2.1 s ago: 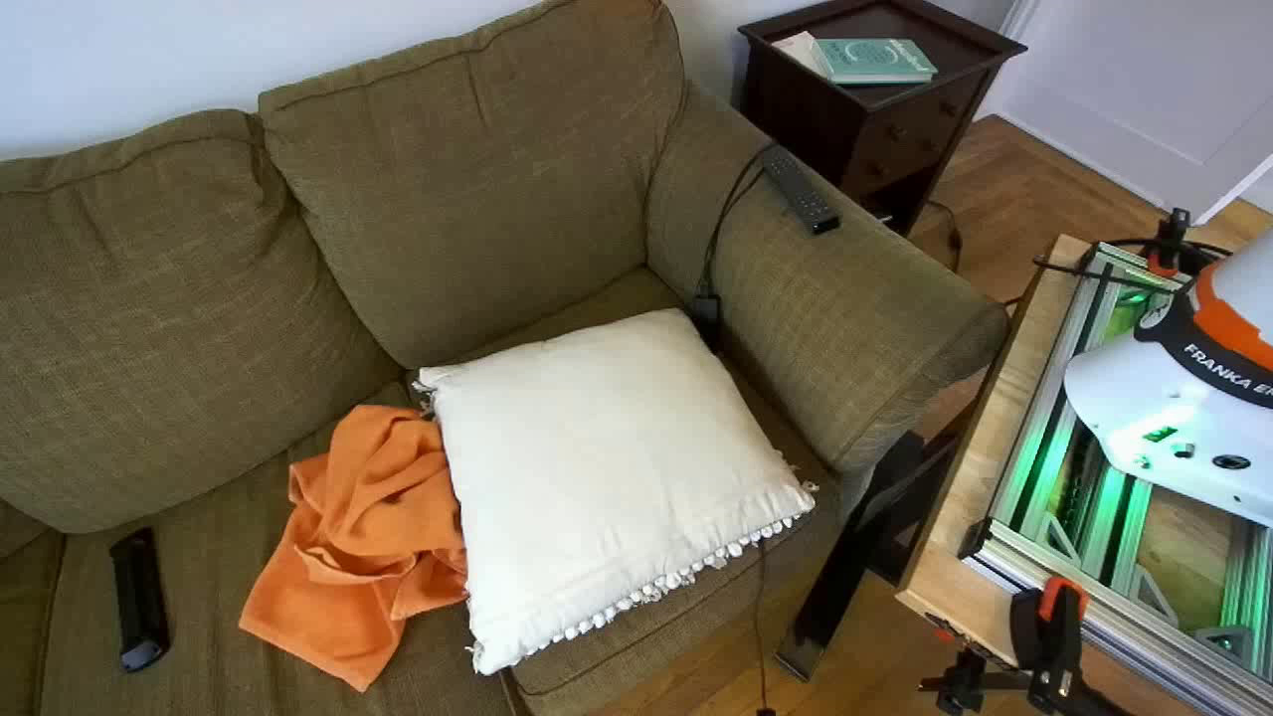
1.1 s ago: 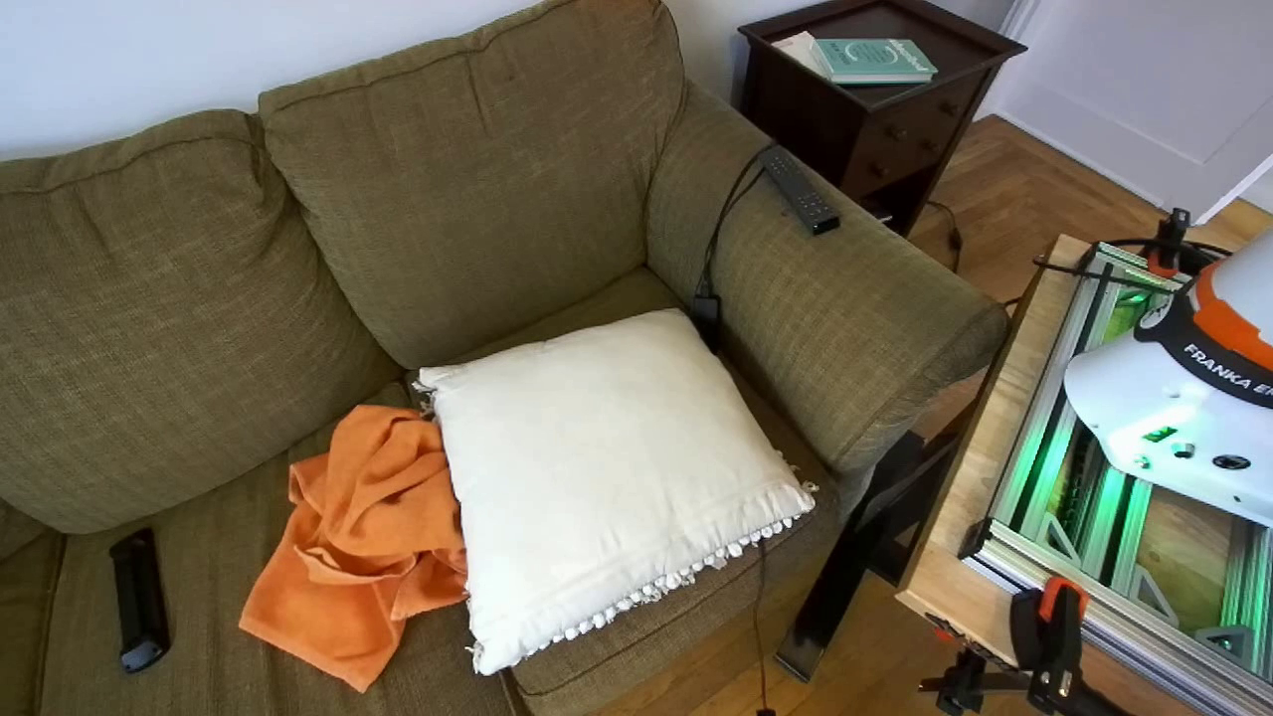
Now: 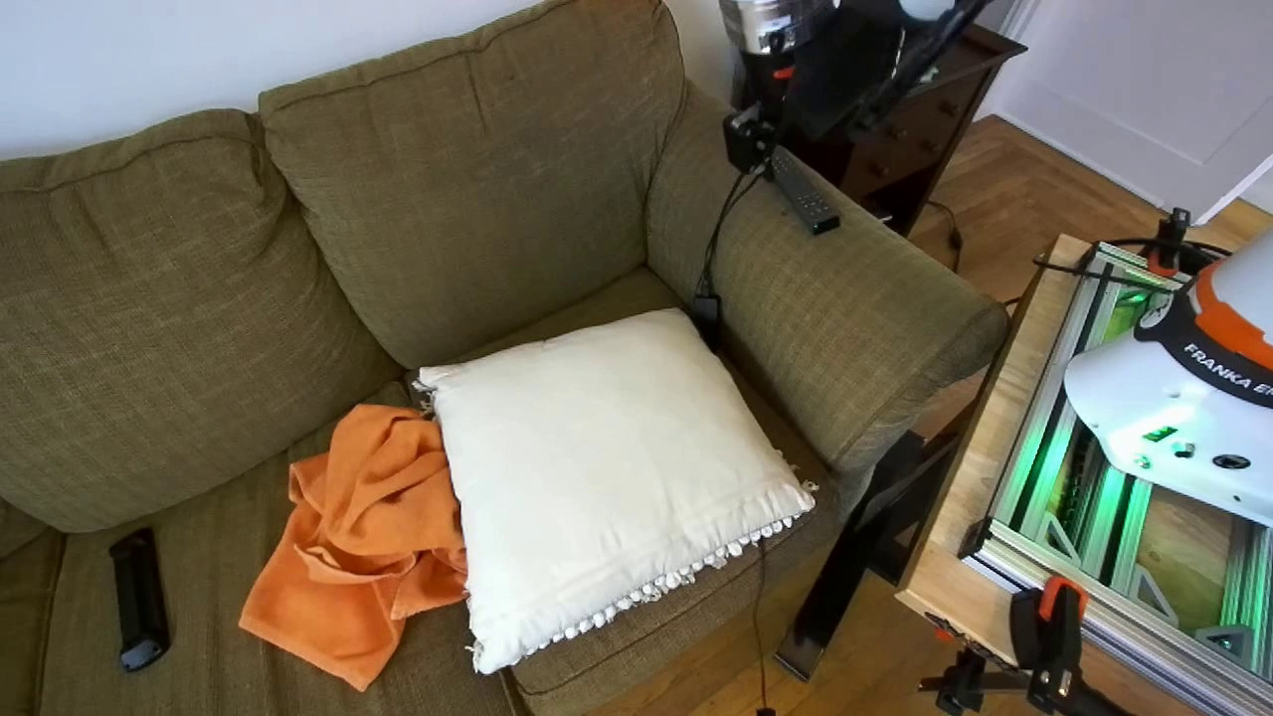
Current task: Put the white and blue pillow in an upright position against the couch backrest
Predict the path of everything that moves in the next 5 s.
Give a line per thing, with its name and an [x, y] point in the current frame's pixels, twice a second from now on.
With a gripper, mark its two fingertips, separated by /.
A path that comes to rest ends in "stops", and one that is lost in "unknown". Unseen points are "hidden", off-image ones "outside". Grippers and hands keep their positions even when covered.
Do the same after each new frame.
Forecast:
gripper: [828, 116]/[768, 173] [788, 188]/[736, 247] [779, 193]/[728, 252] [748, 302]/[720, 369] [751, 348]/[732, 414] [750, 354]/[734, 422] [756, 438]/[756, 515] [742, 470]/[749, 547] [727, 481]/[735, 552] [720, 489]/[730, 558] [716, 487]/[728, 553]

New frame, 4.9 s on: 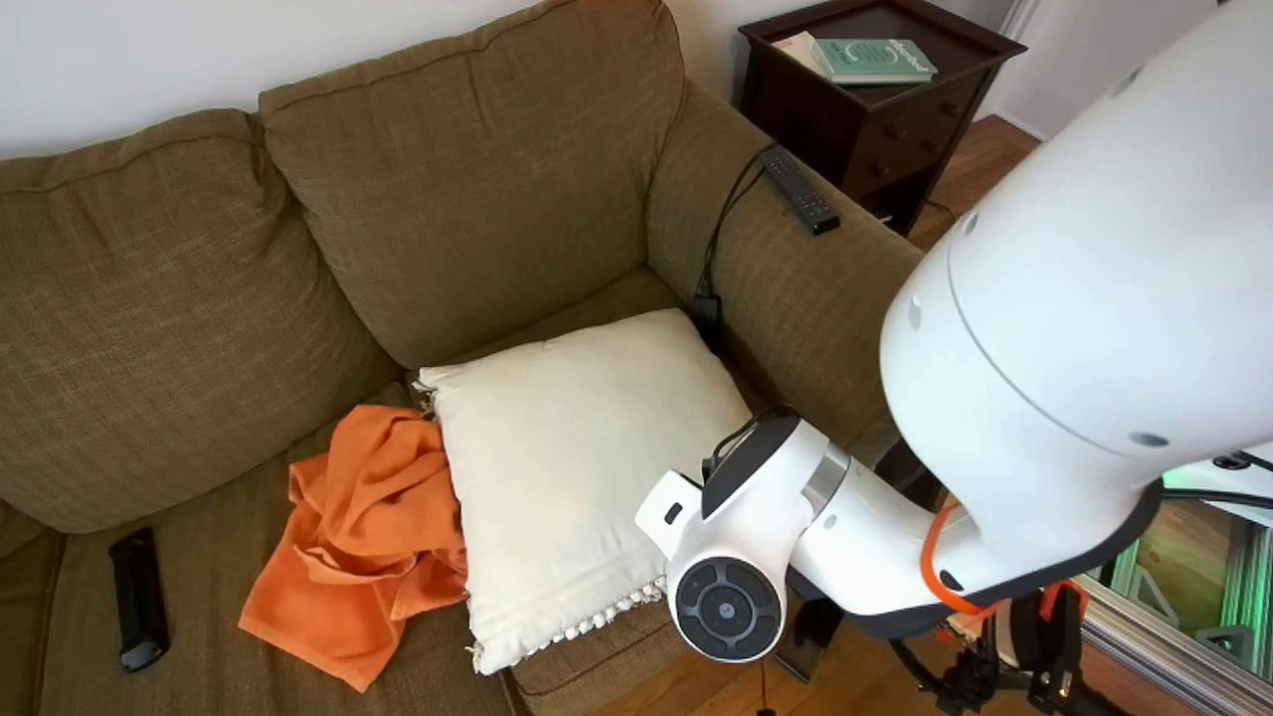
white and blue pillow: [597, 469] [597, 469] [595, 469] [594, 468] [590, 461] [579, 435] [568, 409] [558, 384] [550, 361] [538, 336] [517, 304]
gripper: [715, 483]/[727, 550] [717, 499]/[730, 562] [715, 503]/[726, 563] [702, 497]/[706, 549] [688, 495]/[688, 517] [653, 470]/[653, 482] [625, 395]/[624, 409] [618, 320]/[617, 334] [613, 262]/[609, 276] [609, 266]/[605, 279] [573, 225]/[570, 236]

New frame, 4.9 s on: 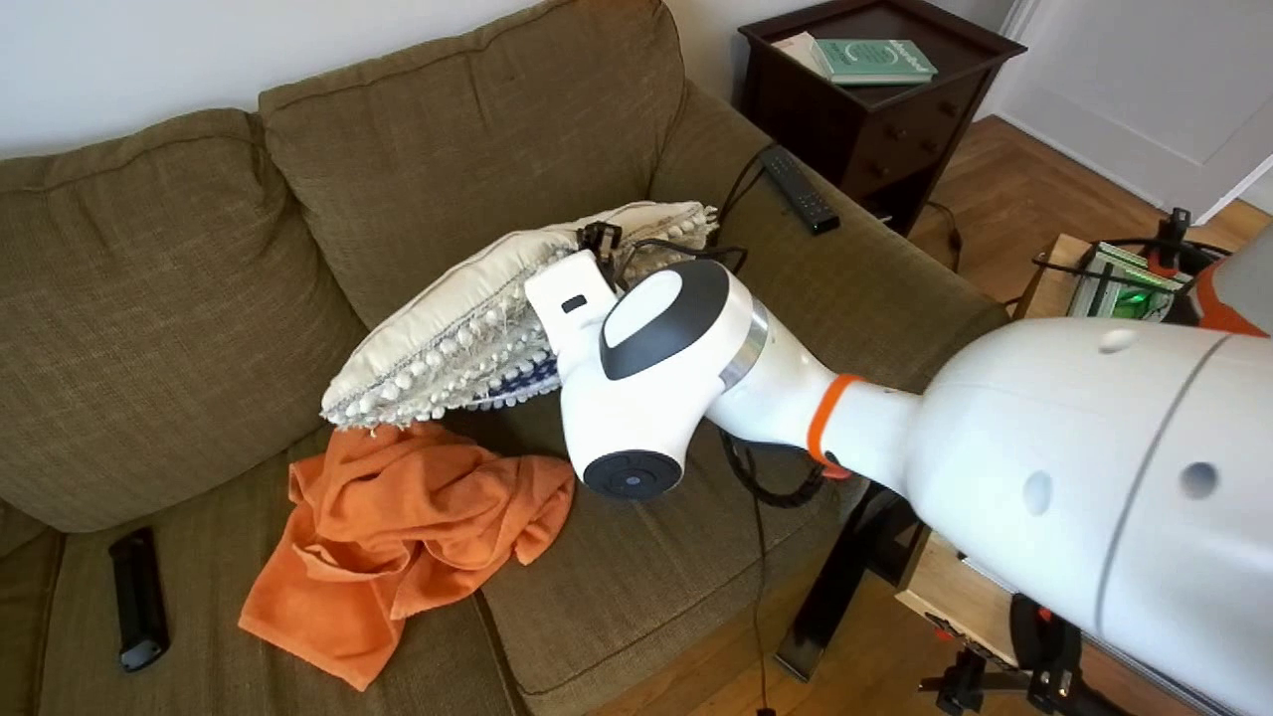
white and blue pillow: [521, 314] [505, 278] [503, 268] [501, 266] stops
gripper: [583, 238]/[579, 251] [566, 170]/[551, 202] [591, 123]/[550, 159] [599, 130]/[558, 159] [586, 134]/[541, 164] [589, 123]/[539, 146] [583, 129]/[528, 137] [577, 135]/[519, 132] [576, 134]/[518, 131] [557, 126]/[500, 128] [559, 131]/[503, 139]

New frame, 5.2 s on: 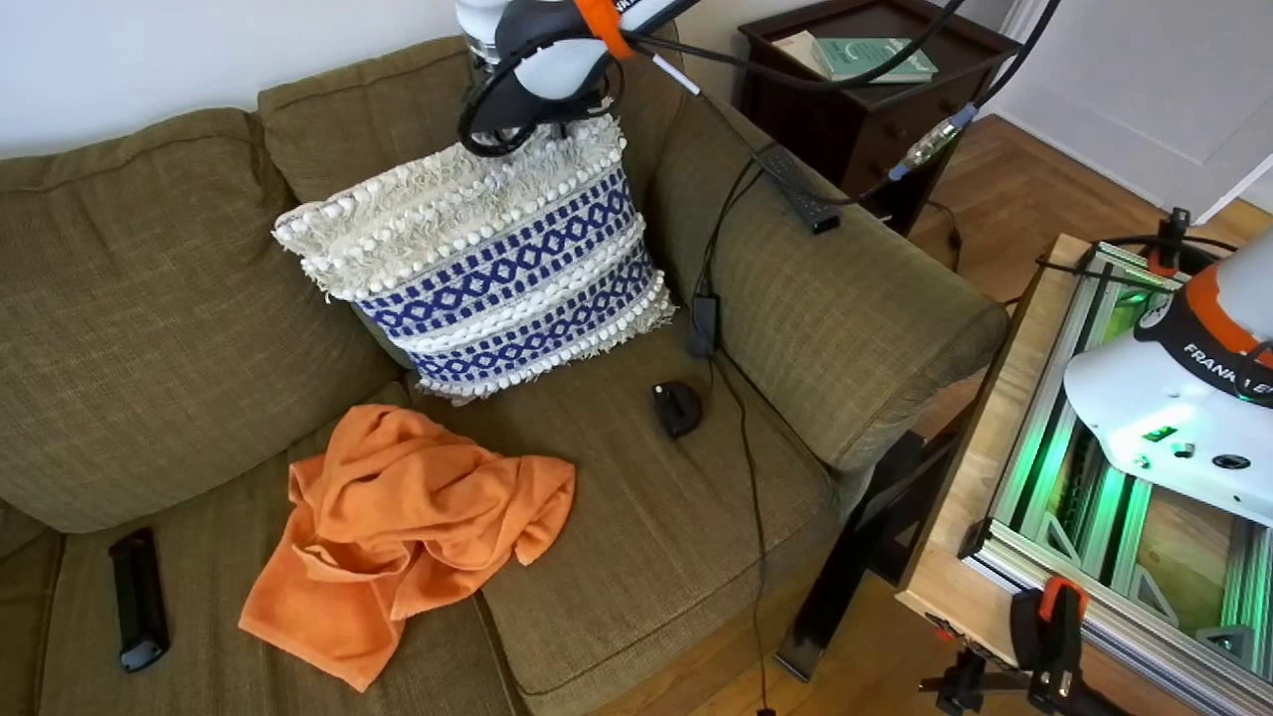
white and blue pillow: [493, 263] [491, 261] [491, 261] [488, 261] [484, 251] [480, 240] [476, 228] [463, 206] [441, 217] [468, 219] [517, 242]
gripper: [562, 135]/[506, 144] [576, 140]/[517, 149] [569, 149]/[510, 149] [537, 152]/[504, 142] [536, 147]/[526, 144] [522, 121]/[514, 119] [496, 105]/[487, 102] [460, 80]/[450, 77] [437, 69]/[425, 66] [476, 91]/[466, 89] [555, 137]/[547, 136]

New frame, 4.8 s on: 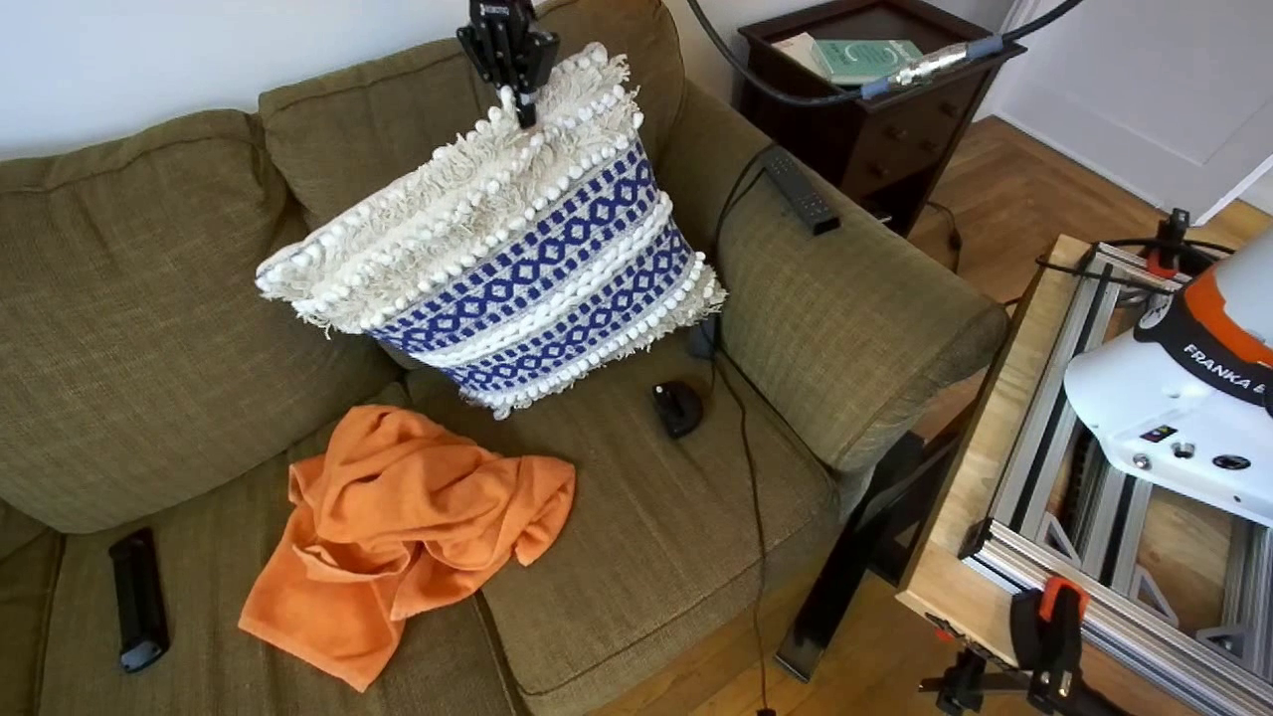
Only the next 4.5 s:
gripper: [529, 123]/[521, 122] [559, 130]/[553, 127] [543, 111]/[526, 95] [516, 71]/[465, 33] [539, 33]/[478, 14] [567, 75]/[502, 79] [597, 110]/[533, 129] [611, 99]/[538, 118] [669, 58]/[589, 75] [749, 18]/[669, 41]

